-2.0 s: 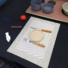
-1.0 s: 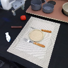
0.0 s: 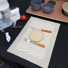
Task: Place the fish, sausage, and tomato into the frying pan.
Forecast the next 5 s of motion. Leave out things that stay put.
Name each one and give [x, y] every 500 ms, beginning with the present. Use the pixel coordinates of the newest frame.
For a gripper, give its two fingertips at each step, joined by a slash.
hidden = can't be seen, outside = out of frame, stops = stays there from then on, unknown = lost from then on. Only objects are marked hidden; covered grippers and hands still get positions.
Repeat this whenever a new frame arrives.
white toy fish: [8, 37] [8, 37] [8, 37] [8, 37] [8, 37] [10, 34] [17, 26] [26, 16] [34, 10] [42, 5] [48, 2]
gripper: [4, 30]/[13, 25] [2, 35]/[12, 31] [3, 37]/[13, 33] [3, 38]/[13, 34] [6, 37]/[11, 35] [7, 35]/[10, 34] [15, 26]/[18, 24] [25, 13]/[27, 11] [34, 3]/[37, 1] [42, 0]/outside [48, 1]/outside

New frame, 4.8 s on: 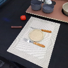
white toy fish: [47, 1] [50, 4] [50, 5] [48, 7] [47, 8] stops
gripper: [46, 1]/outside [50, 2]/[51, 1] [49, 5]/[50, 4] [48, 3]/outside outside [39, 3]/outside [35, 8]/[41, 4] [29, 14]/[36, 10] [23, 18]/[31, 15] [20, 22]/[27, 17] [21, 23]/[24, 17]

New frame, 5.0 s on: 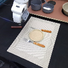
brown sausage: [16, 27] [16, 27] [16, 27] [16, 27] [17, 27] [17, 27] [21, 23] [28, 15] [37, 5] [42, 3] [45, 4]
gripper: [21, 23]/[24, 17] [18, 25]/[20, 19] [17, 27]/[18, 21] [17, 30]/[18, 23] [17, 30]/[17, 24] [17, 28]/[17, 27] [21, 24]/[21, 22] [29, 14]/[29, 13] [38, 4]/[37, 3] [44, 1]/[43, 1] [49, 3]/[48, 2]

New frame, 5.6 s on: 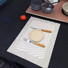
gripper: [50, 4]/[49, 3] [50, 3]/outside outside [42, 1]/outside [37, 3]/outside [33, 6]/[29, 1] [28, 11]/[25, 6] [25, 14]/[23, 9] [25, 15]/[23, 10] [25, 17]/[23, 12] [25, 20]/[23, 15]

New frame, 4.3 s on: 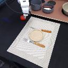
red tomato: [23, 18] [23, 18] [23, 18] [23, 18] [27, 14] [32, 8] [39, 2] [45, 1] [46, 2] [46, 4] [46, 6]
gripper: [25, 16]/[23, 11] [25, 19]/[23, 14] [25, 21]/[23, 15] [25, 20]/[24, 16] [28, 17]/[27, 14] [35, 10]/[33, 7] [42, 1]/outside [48, 1]/outside [50, 4]/[48, 1] [49, 6]/[48, 3] [52, 3]/outside

